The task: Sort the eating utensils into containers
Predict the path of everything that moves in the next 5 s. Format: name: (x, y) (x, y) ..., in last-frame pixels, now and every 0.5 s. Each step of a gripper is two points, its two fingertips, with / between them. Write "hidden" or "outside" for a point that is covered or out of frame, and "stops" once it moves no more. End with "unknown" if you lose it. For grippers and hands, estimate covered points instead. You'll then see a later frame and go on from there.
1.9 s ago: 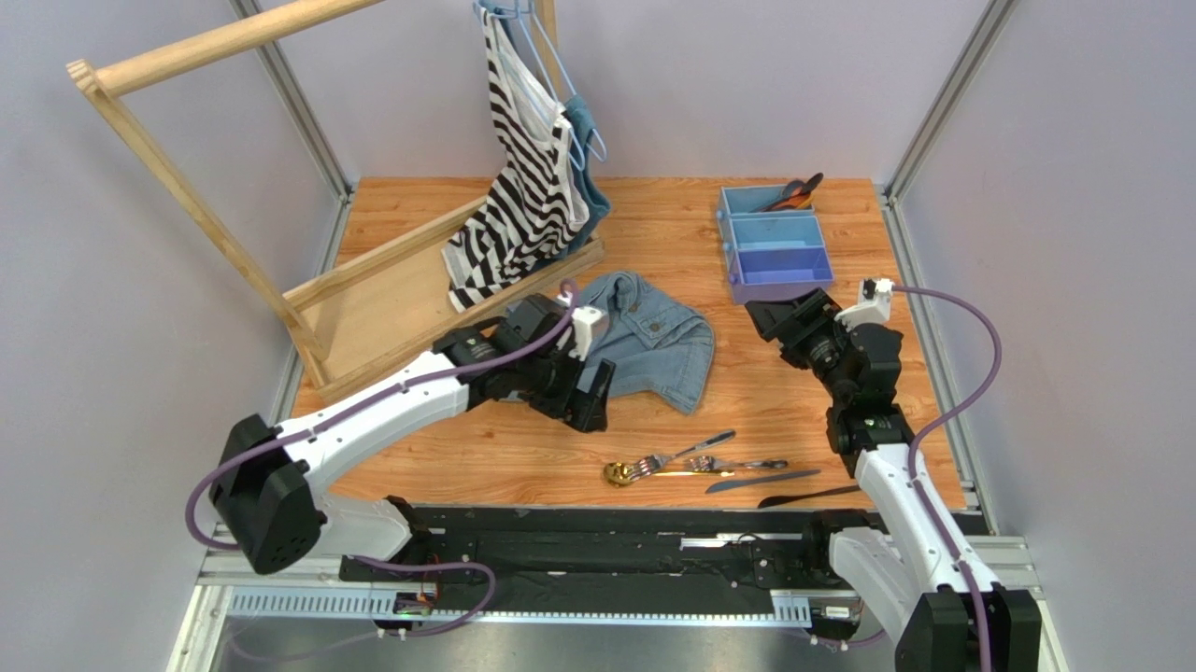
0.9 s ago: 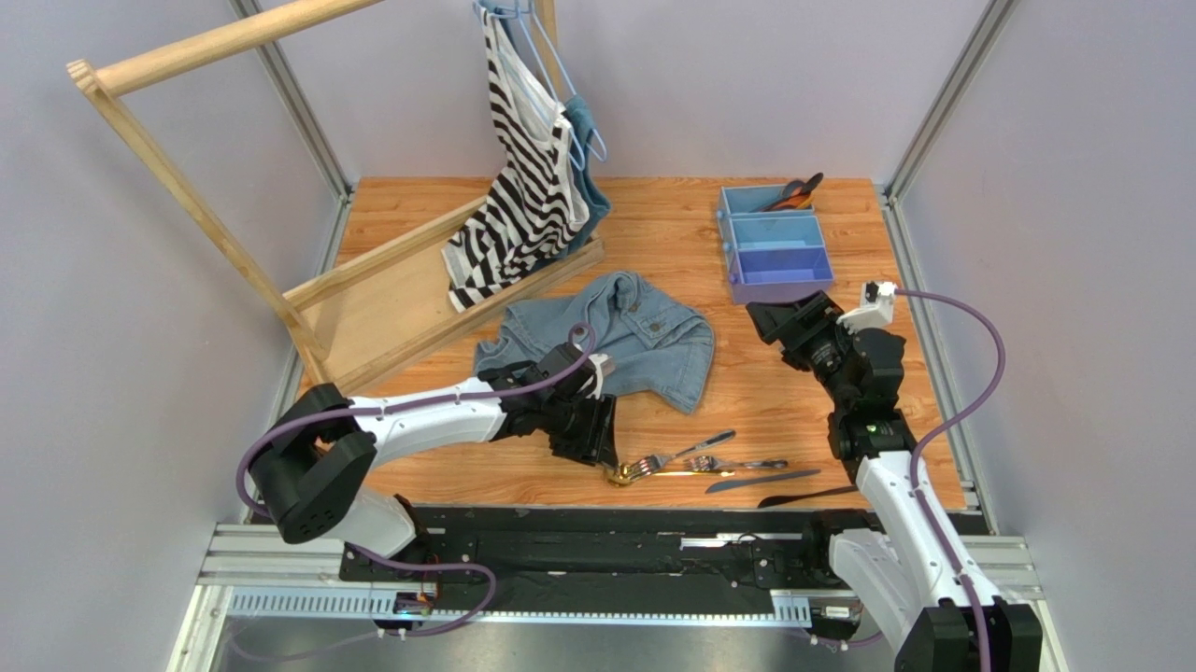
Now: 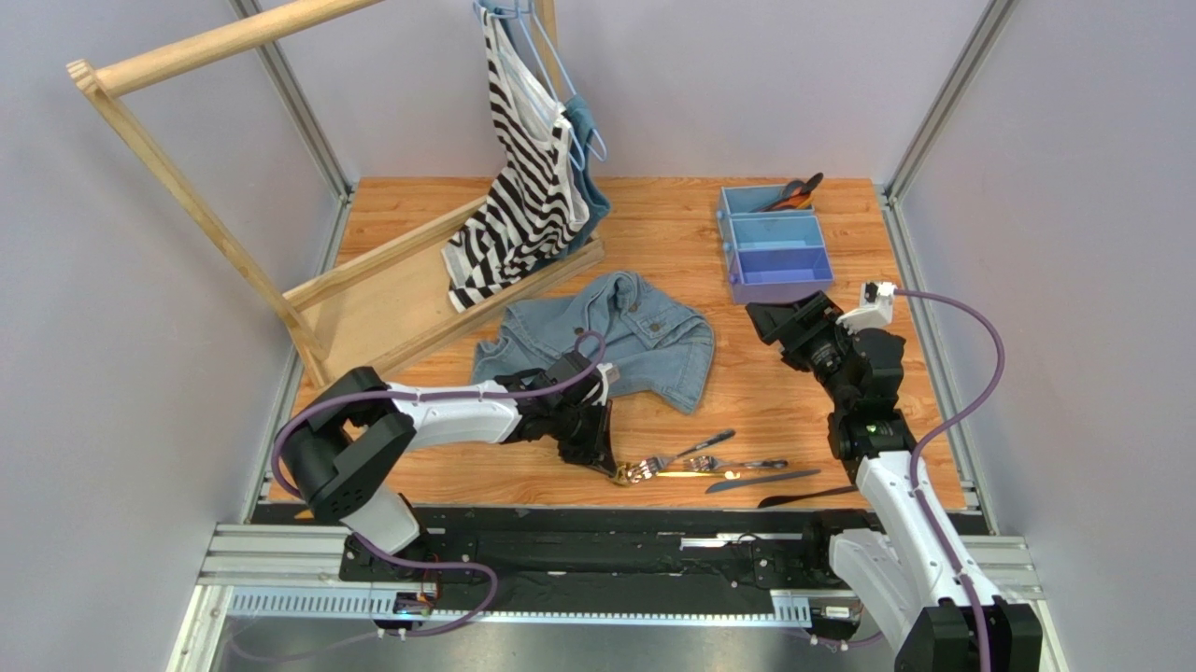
gold spoon: (669, 474) (645, 426) (618, 386) (599, 377) (631, 422) (660, 421) (672, 415) (681, 398) (710, 385) (723, 386) (730, 382)
plain silver fork: (678, 454) (683, 427) (686, 409) stops
robot's left gripper: (614, 471)/(614, 471) (598, 435)/(598, 435) (557, 378)/(557, 378) (537, 353)/(537, 353) (585, 390)/(585, 390) (614, 388)/(614, 388) (618, 375)/(618, 375) (592, 324)/(619, 360) (643, 356)/(668, 385) (717, 389)/(732, 407) (732, 405)/(732, 405)
robot's right gripper: (750, 305)/(772, 322) (750, 305)/(772, 322) (745, 308)/(767, 324) (712, 317)/(734, 318) (648, 378)/(656, 350) (629, 391)/(633, 371) (620, 384)/(620, 384) (630, 349)/(630, 349) (716, 330)/(716, 330) (737, 329)/(737, 329) (735, 322)/(735, 322)

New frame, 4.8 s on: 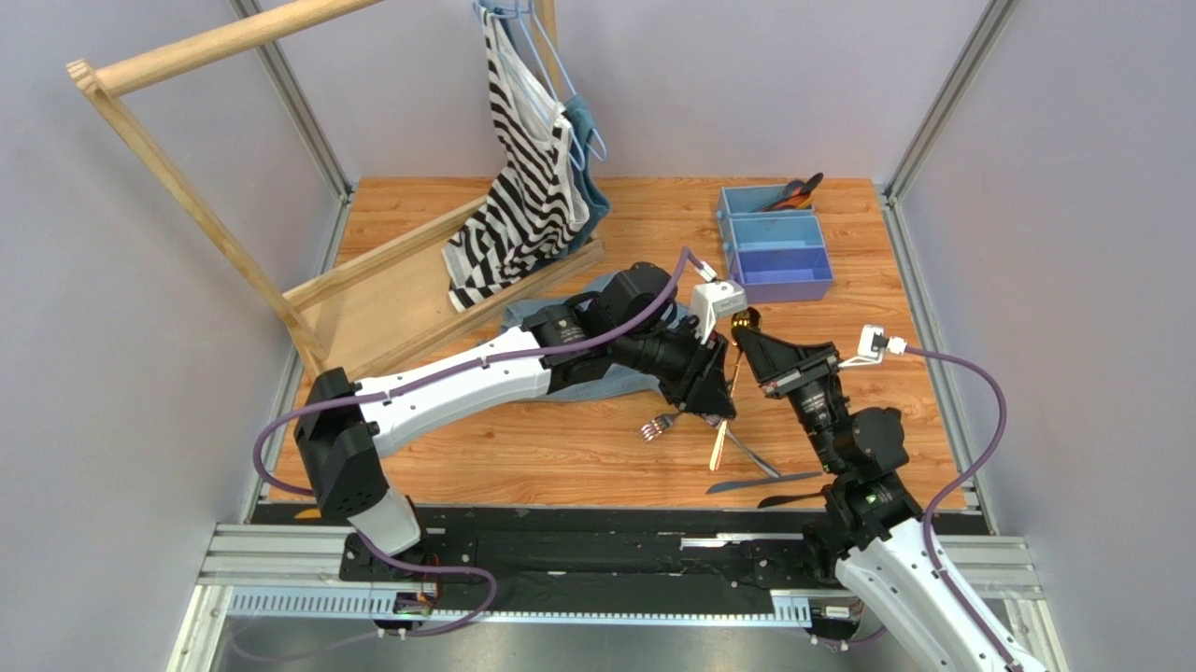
gold spoon: (731, 386) (722, 391) (708, 390) (695, 378) (685, 376) (682, 379) (680, 381) (676, 386) (676, 391) (675, 385) (687, 365)
robot's left gripper: (730, 406)/(736, 414) (721, 404)/(721, 404) (694, 410)/(694, 410) (677, 394)/(677, 394) (672, 397)/(672, 397) (671, 404)/(671, 404) (668, 402)/(668, 402) (665, 410)/(665, 410) (665, 416)/(665, 416) (634, 365)/(659, 397) (531, 313)/(579, 338)
robot's right gripper: (737, 329)/(737, 329) (726, 316)/(733, 317) (719, 321)/(738, 320) (705, 338)/(718, 329) (710, 344)/(722, 335) (717, 337)/(717, 337) (717, 338)/(719, 336) (703, 345)/(721, 331) (703, 339)/(703, 339) (711, 334)/(711, 334) (730, 324)/(730, 324)

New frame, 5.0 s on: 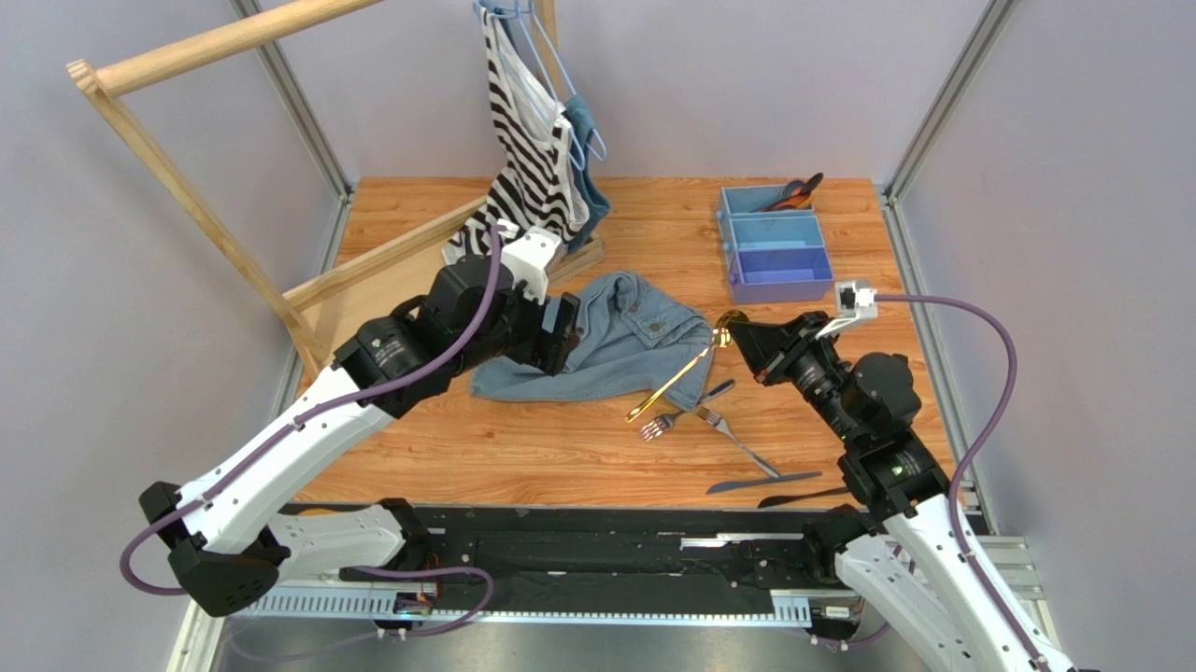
gold spoon: (688, 364) (686, 360) (690, 316) (719, 224) (754, 156) (781, 142) (793, 163) (788, 181) (785, 194) stops
robot's left gripper: (531, 313)/(579, 338) (473, 330)/(525, 353) (444, 351)/(496, 373) (434, 350)/(488, 370) (443, 354)/(496, 376) (445, 357)/(497, 379) stops
robot's right gripper: (730, 324)/(730, 324) (728, 324)/(728, 324) (725, 292)/(725, 292) (772, 197)/(772, 197) (789, 118)/(789, 118) (833, 123)/(833, 123) (835, 145)/(835, 145) (827, 156)/(827, 156) (811, 177)/(812, 178) (797, 188)/(812, 196) (795, 176)/(818, 191)

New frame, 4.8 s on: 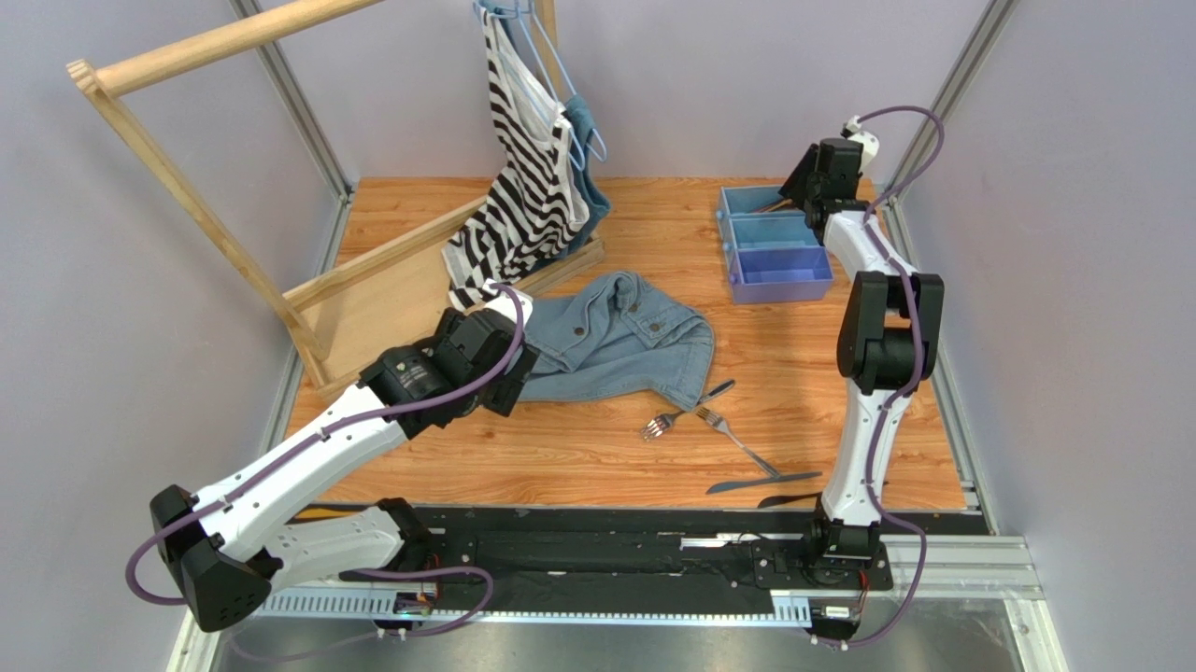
plain silver fork: (686, 409) (686, 409) (686, 409) (686, 409) (686, 409) (686, 409) (684, 408) (673, 402) (649, 389) (644, 376) (654, 372)
robot's left gripper: (452, 361)/(503, 384) (453, 361)/(503, 385) (462, 362)/(511, 387) (530, 373)/(574, 403) (605, 392)/(644, 423) (640, 401)/(675, 429) (651, 413)/(677, 434) (653, 426)/(653, 427) (624, 410)/(624, 410) (603, 407)/(604, 408) (624, 402)/(626, 404)
robot's right gripper: (793, 185)/(814, 198) (802, 155)/(829, 176) (806, 186)/(834, 212) (790, 282)/(817, 304) (774, 325)/(802, 344) (771, 333)/(799, 352) (762, 334)/(789, 352) (762, 334)/(788, 352) (761, 334)/(788, 352) (750, 337)/(779, 345) (719, 361)/(751, 349)

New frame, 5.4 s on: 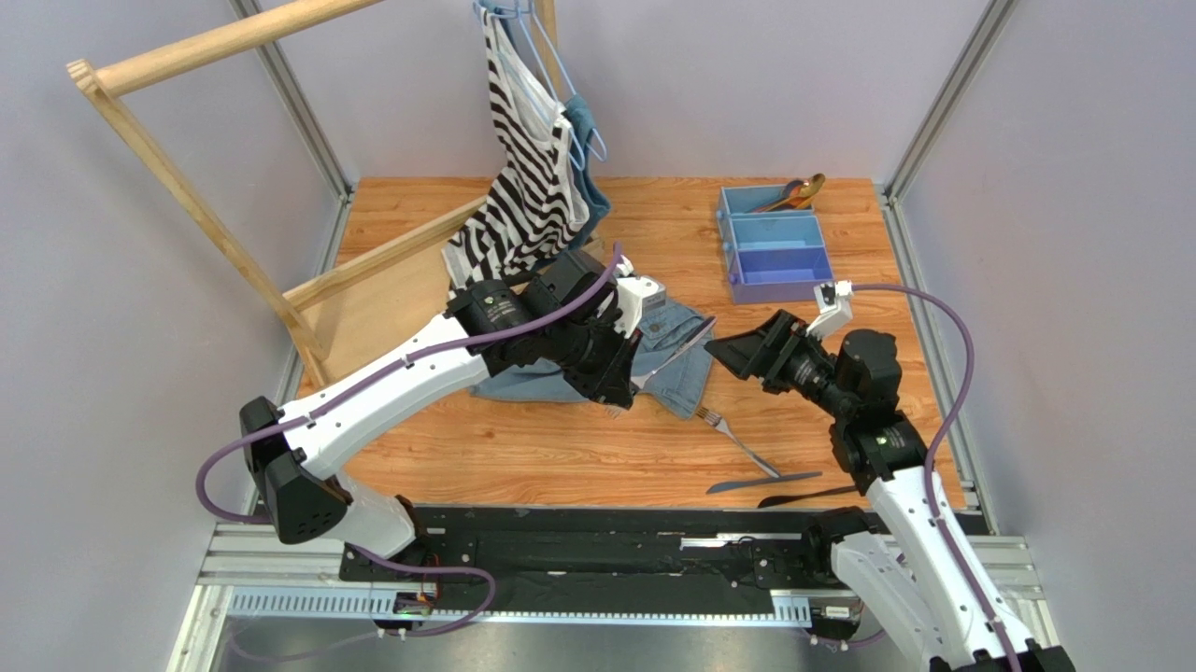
plain silver fork: (662, 368) (658, 370) (656, 376) (665, 384) (674, 388) (682, 374) (699, 324) (738, 259) (771, 212) (784, 195) (782, 214)
robot's left gripper: (625, 399)/(628, 401) (621, 402)/(625, 405) (619, 405)/(623, 409) (605, 386)/(634, 409) (575, 356)/(613, 375) (508, 348)/(542, 348) (509, 366)/(541, 365) (502, 361)/(533, 365) (511, 365)/(538, 368) (518, 368)/(541, 372) (521, 371)/(543, 373)
robot's right gripper: (707, 344)/(730, 352) (701, 326)/(712, 336) (680, 335)/(682, 337) (694, 337)/(694, 337) (702, 345)/(702, 345) (706, 348)/(706, 348) (722, 302)/(722, 302) (768, 216)/(768, 216) (811, 165)/(811, 165) (818, 154)/(818, 154) (808, 188)/(808, 188)

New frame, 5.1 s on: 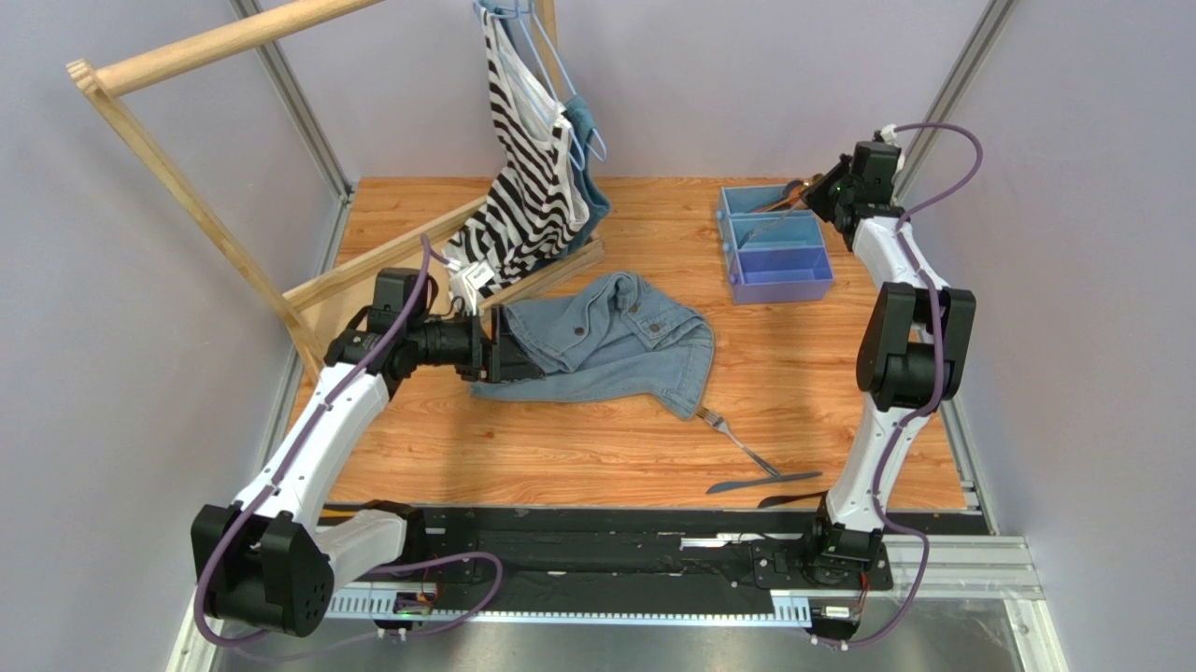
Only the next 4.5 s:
plain silver fork: (781, 217) (783, 231) (785, 244) stops
robot's left gripper: (521, 371)/(543, 373) (521, 371)/(544, 372) (521, 371)/(544, 372) (521, 370)/(543, 372) (510, 367)/(538, 368) (556, 380)/(588, 386) (646, 400)/(681, 408) (696, 419)/(732, 428) (703, 426)/(740, 439) (708, 417)/(743, 429)
robot's right gripper: (807, 194)/(807, 194) (801, 203)/(805, 207) (799, 212)/(817, 231) (825, 161)/(846, 184) (822, 188)/(843, 212) (791, 278)/(811, 300) (806, 288)/(830, 312) (838, 294)/(860, 320) (844, 298)/(866, 325) (844, 302)/(866, 328)

